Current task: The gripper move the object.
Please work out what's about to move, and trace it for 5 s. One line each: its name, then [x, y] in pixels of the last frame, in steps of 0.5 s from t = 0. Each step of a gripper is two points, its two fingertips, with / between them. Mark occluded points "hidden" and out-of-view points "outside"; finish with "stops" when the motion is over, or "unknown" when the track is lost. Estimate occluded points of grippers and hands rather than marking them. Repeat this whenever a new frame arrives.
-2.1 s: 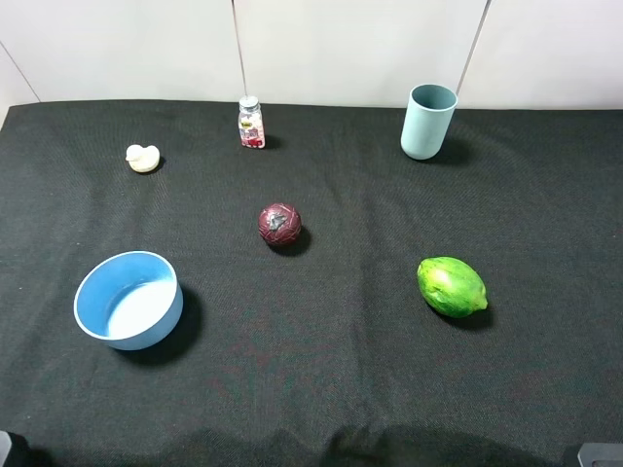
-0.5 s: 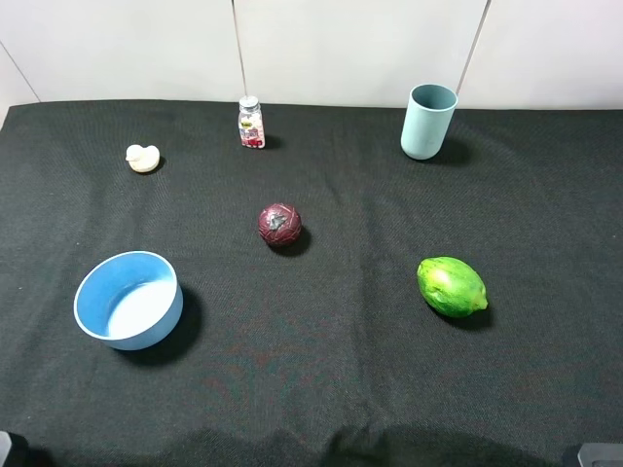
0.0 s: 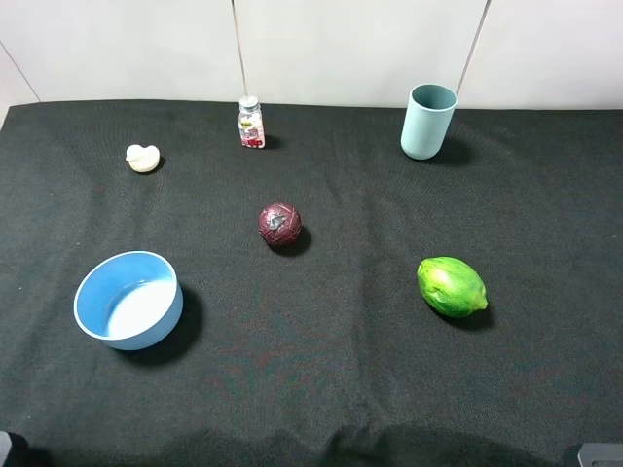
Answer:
black robot gripper: outside outside outside [0, 111]/[18, 114] [0, 126]/[41, 130] [11, 139]/[75, 147] [34, 139]/[103, 149] [64, 139]/[125, 151] [92, 142]/[145, 158] [112, 152]/[158, 172] [124, 164]/[159, 177]

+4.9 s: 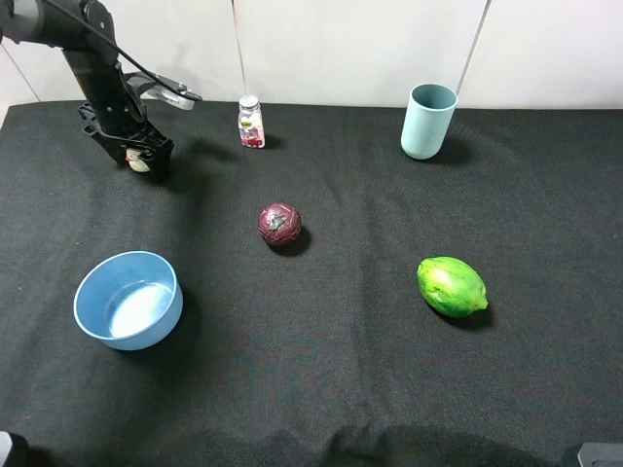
small white toy duck: [143, 159] [142, 159] [142, 159] [140, 155] [124, 136] [108, 118] [125, 108] [163, 112] [200, 118] [236, 132] [275, 155]
black robot gripper: [122, 162]/[161, 178] [130, 167]/[154, 173] [131, 167]/[153, 172] [129, 163]/[150, 169] [112, 144]/[137, 152] [95, 126]/[123, 136] [109, 118]/[139, 127] [146, 121]/[175, 133] [182, 127]/[211, 141] [218, 139]/[246, 157] [255, 160]/[283, 181]

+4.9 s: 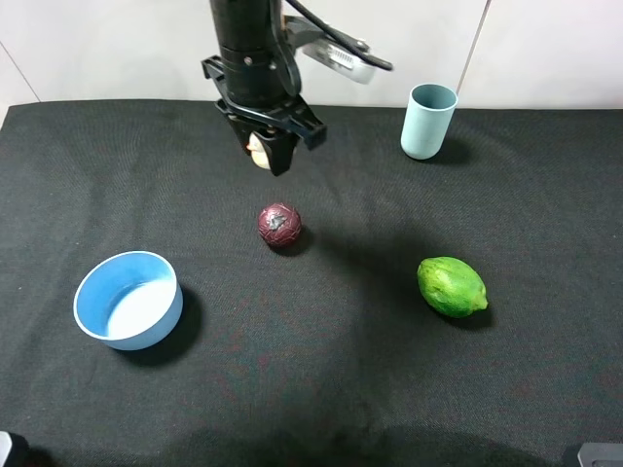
small white toy duck: [270, 150] [290, 172] [310, 195] [331, 219] [353, 246] [372, 266] [385, 270] [388, 274] [387, 283] stops
black robot gripper: [250, 155]/[278, 175] [271, 176]/[297, 198] [291, 197]/[316, 222] [312, 219]/[336, 246] [334, 243]/[357, 272] [353, 261]/[375, 289] [366, 266]/[389, 290] [370, 269]/[393, 294] [368, 276]/[393, 303] [360, 275]/[402, 314] [357, 261]/[411, 307]

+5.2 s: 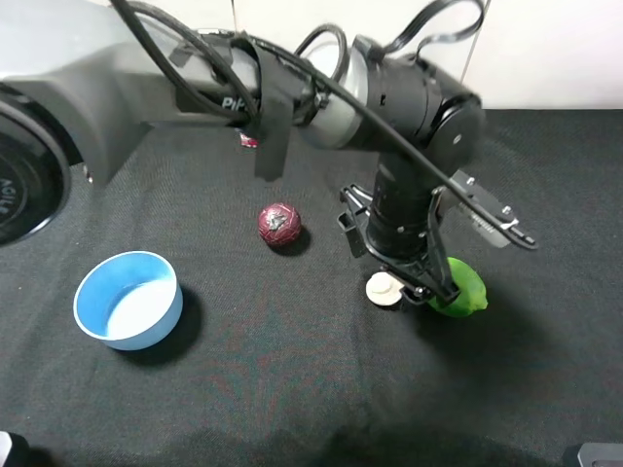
black robot gripper: [357, 256]/[414, 304] [364, 238]/[420, 294] [388, 205]/[448, 268] [385, 135]/[455, 205] [381, 65]/[463, 142] [309, 23]/[397, 121] [137, 92]/[259, 148] [21, 209]/[92, 219] outside outside outside

